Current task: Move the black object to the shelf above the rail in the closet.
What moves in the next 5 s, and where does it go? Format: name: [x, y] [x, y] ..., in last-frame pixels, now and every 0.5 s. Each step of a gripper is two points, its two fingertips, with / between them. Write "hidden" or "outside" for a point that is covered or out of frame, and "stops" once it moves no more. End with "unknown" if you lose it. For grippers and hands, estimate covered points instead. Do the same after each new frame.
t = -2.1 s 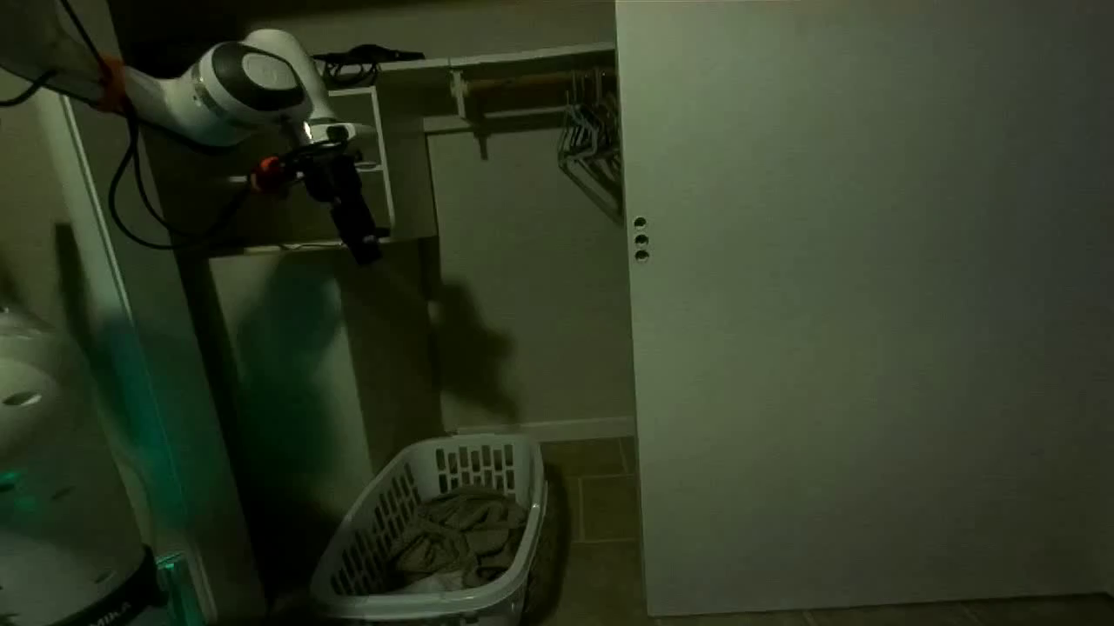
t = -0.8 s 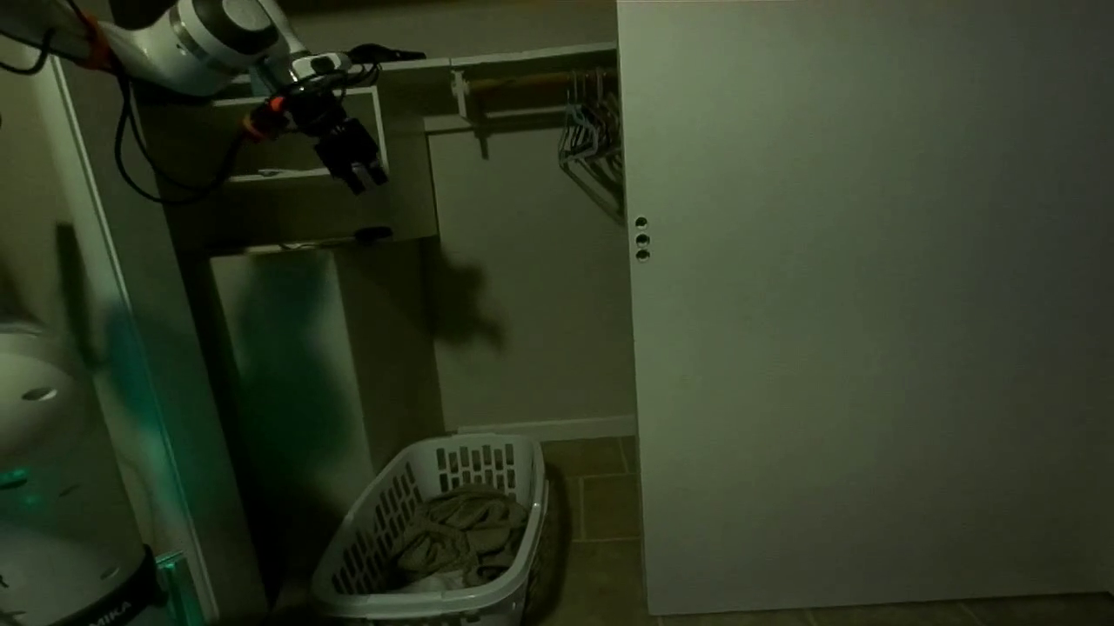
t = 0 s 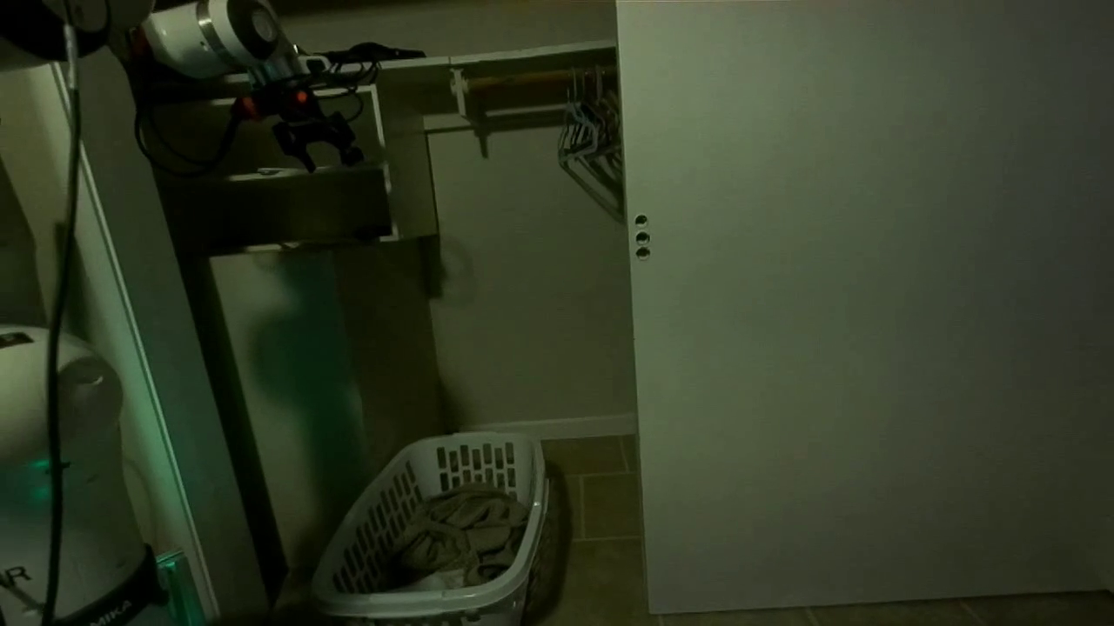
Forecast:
small black object: [352, 155] [352, 155] [352, 155] [352, 155] [352, 155] [352, 155] [352, 155] [352, 155] [356, 153] [349, 138] [332, 116]
gripper: [351, 166]/[316, 172] [353, 162]/[317, 167] [366, 155]/[330, 158] [348, 142]/[309, 138] [347, 149]/[309, 146] [358, 150]/[322, 151] [362, 153]/[331, 156] [368, 155]/[342, 159] [365, 154]/[351, 156] [361, 138]/[346, 140] [342, 117]/[326, 118]

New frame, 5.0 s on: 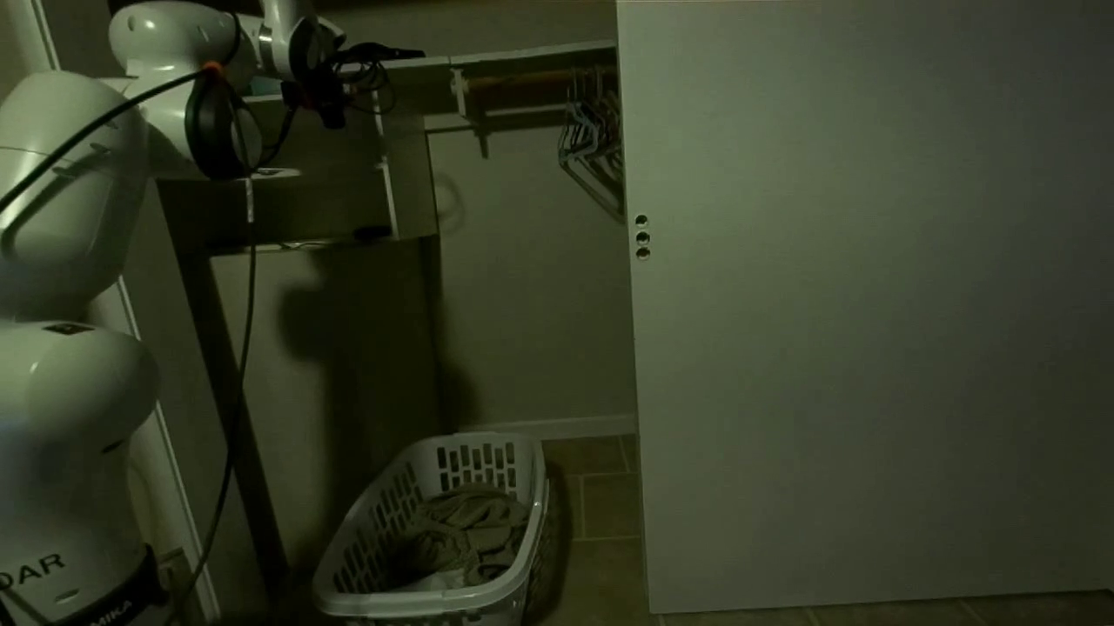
small black object: [332, 116] [332, 129] [352, 111] [345, 96] [338, 80] [334, 68] [343, 71] stops
gripper: [342, 117]/[326, 118] [339, 132]/[323, 133] [361, 111]/[346, 113] [363, 56]/[351, 61] [347, 41]/[333, 47] [339, 52]/[325, 57] [351, 60]/[337, 67] [358, 70]/[344, 77] [354, 71]/[341, 78] stops

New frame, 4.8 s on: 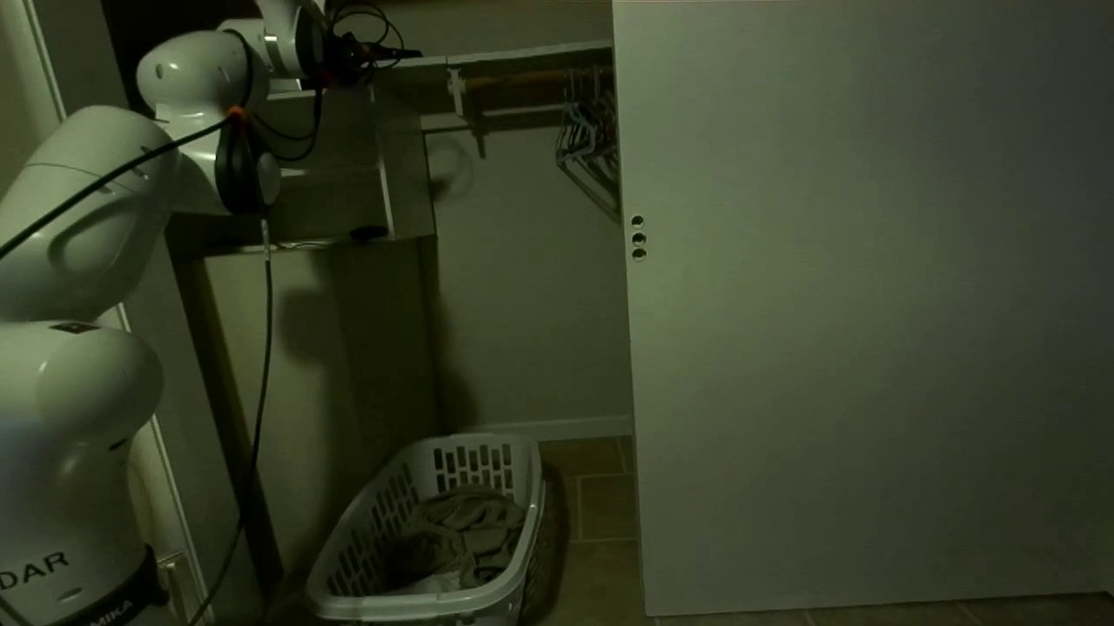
small black object: [348, 75] [343, 75] [339, 75] [335, 75] [328, 75] [321, 74] stops
gripper: [351, 70]/[338, 77] [349, 69]/[336, 77] [343, 70]/[331, 78] [339, 70]/[326, 78] [331, 71]/[318, 78] [327, 72]/[314, 79] [323, 72]/[308, 78] [328, 74]/[304, 83] [321, 74]/[285, 85] [316, 25]/[280, 39] [298, 10]/[258, 23]

